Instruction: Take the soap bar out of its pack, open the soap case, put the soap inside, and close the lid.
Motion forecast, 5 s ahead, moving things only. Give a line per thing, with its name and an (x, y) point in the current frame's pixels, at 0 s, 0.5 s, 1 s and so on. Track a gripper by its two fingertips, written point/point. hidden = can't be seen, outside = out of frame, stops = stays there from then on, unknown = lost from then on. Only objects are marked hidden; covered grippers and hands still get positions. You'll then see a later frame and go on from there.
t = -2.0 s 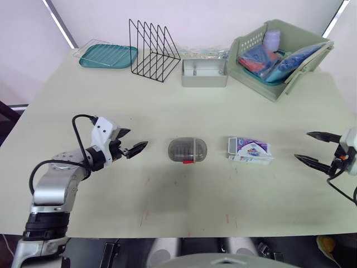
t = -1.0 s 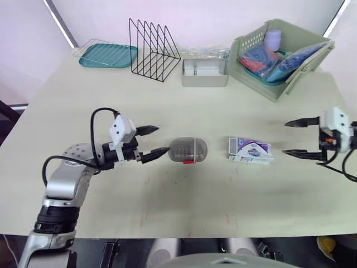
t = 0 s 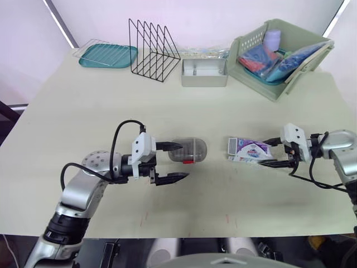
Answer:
purple and white soap pack: (250, 150) (250, 151) (260, 153) (268, 153) (282, 141) (293, 123) (299, 123) (292, 125) (287, 125) stops
green soap bar: hidden (236, 153) (242, 156) stops
left gripper: (184, 147)/(190, 174) (183, 147)/(190, 173) (181, 147)/(188, 172) (181, 146)/(188, 172) (183, 147)/(190, 173) (186, 147)/(193, 173) (187, 144)/(194, 171) (187, 143)/(194, 170) (185, 140)/(191, 167) (180, 141)/(184, 167) (176, 140)/(178, 164)
right gripper: (260, 143)/(258, 163) (267, 147)/(266, 154) (279, 145)/(278, 152) (286, 143)/(286, 150) (299, 137)/(299, 142) (304, 129)/(302, 133) (299, 132)/(296, 135) (297, 127)/(290, 133) (289, 117)/(276, 138) (272, 151)/(274, 181) (269, 153)/(272, 184)

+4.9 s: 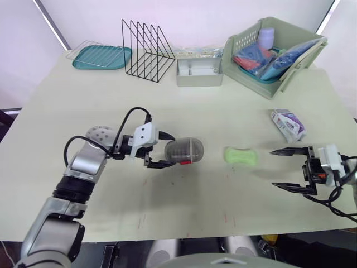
translucent gray soap case with red tab: (179, 151) (180, 152) (180, 152) (180, 152) (180, 152) (185, 150) (194, 146) (200, 143) stops
translucent domed soap case lid: (197, 150) (197, 150) (197, 150) (197, 150) (197, 150) (204, 147) (214, 143) (222, 140) (224, 140) (225, 140) (241, 141)
gray slotted soap tray: (183, 152) (184, 153) (184, 153) (184, 153) (184, 153) (189, 150) (198, 146) (205, 143) stops
left gripper: (176, 139)/(177, 163) (179, 142)/(180, 165) (179, 143)/(180, 166) (180, 143)/(181, 166) (180, 143)/(181, 165) (184, 140)/(186, 163) (193, 135)/(196, 160) (200, 131)/(203, 158) stops
right gripper: (269, 153)/(272, 184) (269, 154)/(271, 184) (269, 155)/(270, 185) (269, 156)/(270, 185) (269, 156)/(271, 186) (256, 152)/(257, 174) (235, 145)/(234, 153) (219, 140)/(217, 137) (220, 141)/(217, 138) (221, 141)/(218, 138) (236, 142)/(234, 139)

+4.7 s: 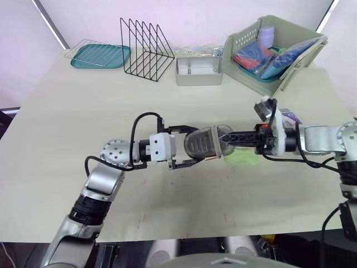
translucent gray soap case with red tab: (202, 143) (202, 145) (202, 148) (201, 149) (199, 149) (200, 149) (202, 150) (203, 152) (193, 150) (178, 151) (173, 153)
translucent domed soap case lid: (225, 140) (252, 141) (276, 142) (274, 145) (266, 148) stops
gray slotted soap tray: (207, 143) (207, 146) (206, 148) (204, 149) (203, 149) (203, 149) (205, 151) (208, 153) stops
left gripper: (201, 131)/(205, 159) (201, 133)/(205, 161) (201, 135)/(204, 163) (199, 137)/(203, 164) (197, 137)/(201, 163) (198, 137)/(200, 162) (201, 139)/(201, 162) (204, 141)/(201, 162) (194, 140)/(191, 161) (179, 140)/(176, 163) (177, 140)/(173, 164)
right gripper: (221, 141)/(218, 138) (246, 142)/(244, 139) (268, 143)/(267, 141) (267, 144)/(264, 141) (272, 136)/(265, 139) (272, 142)/(265, 158) (264, 163)/(259, 190) (259, 170)/(256, 201) (258, 166)/(253, 196) (257, 162)/(250, 190) (256, 162)/(251, 192)

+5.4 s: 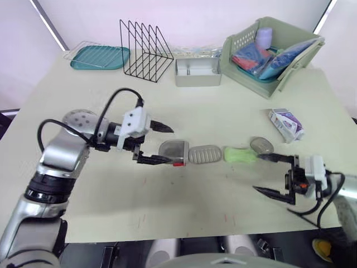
green soap bar: (242, 156) (242, 156) (242, 156) (234, 154) (221, 150) (211, 150) (206, 154) stops
left gripper: (175, 132)/(173, 161) (164, 144)/(165, 174) (154, 157)/(158, 188) (150, 162)/(155, 193) (151, 162)/(157, 193) (152, 162)/(158, 193) (154, 163)/(159, 194) (156, 154)/(161, 183) (162, 137)/(161, 164) (167, 134)/(163, 159) (169, 141)/(164, 166)
right gripper: (256, 156)/(252, 186) (249, 152)/(246, 179) (242, 148)/(240, 173) (231, 144)/(228, 166) (216, 141)/(214, 160) (206, 140)/(204, 158) (201, 141)/(199, 164) (225, 147)/(221, 174) (239, 163)/(236, 193) stops

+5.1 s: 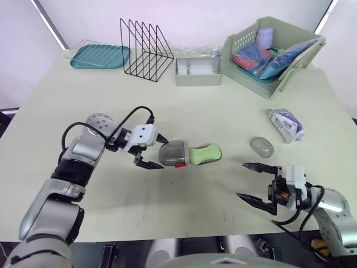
left gripper: (169, 143)/(165, 167) (171, 142)/(168, 167) (173, 142)/(171, 167) (174, 141)/(172, 166) (172, 141)/(171, 165) (171, 143)/(170, 167) (171, 145)/(171, 169) (171, 145)/(172, 169) (172, 145)/(172, 169) (174, 144)/(175, 168) (178, 143)/(179, 167)
right gripper: (242, 164)/(236, 193) (241, 166)/(236, 195) (241, 167)/(235, 197) (241, 169)/(236, 198) (238, 156)/(235, 186) (220, 138)/(221, 166) (207, 138)/(210, 163) (204, 142)/(208, 165) (205, 144)/(208, 163) (207, 144)/(210, 162) (209, 144)/(212, 162)

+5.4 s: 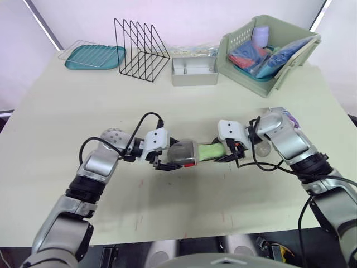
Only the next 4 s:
green soap bar: (210, 152) (212, 150) (206, 149) (199, 150) (194, 150) (193, 150) (192, 151) (194, 150) (196, 148)
translucent gray soap case with red tab: (183, 154) (187, 153) (192, 151) (193, 150) (192, 150) (191, 151) (190, 151) (190, 150) (192, 148)
gray slotted soap tray: (210, 153) (212, 151) (206, 150) (199, 151) (195, 151) (194, 151) (193, 151) (194, 150) (196, 149)
left gripper: (181, 142)/(183, 166) (186, 142)/(187, 166) (191, 140)/(192, 164) (191, 140)/(193, 164) (189, 140)/(192, 164) (188, 140)/(191, 164) (188, 140)/(190, 164) (188, 139)/(190, 163) (190, 137)/(192, 162)
right gripper: (211, 143)/(213, 161) (212, 142)/(215, 160) (209, 140)/(212, 161) (211, 137)/(213, 159) (215, 136)/(216, 151) (211, 143)/(212, 151) (212, 146)/(213, 150) (224, 147)/(223, 155) (233, 154)/(227, 164)

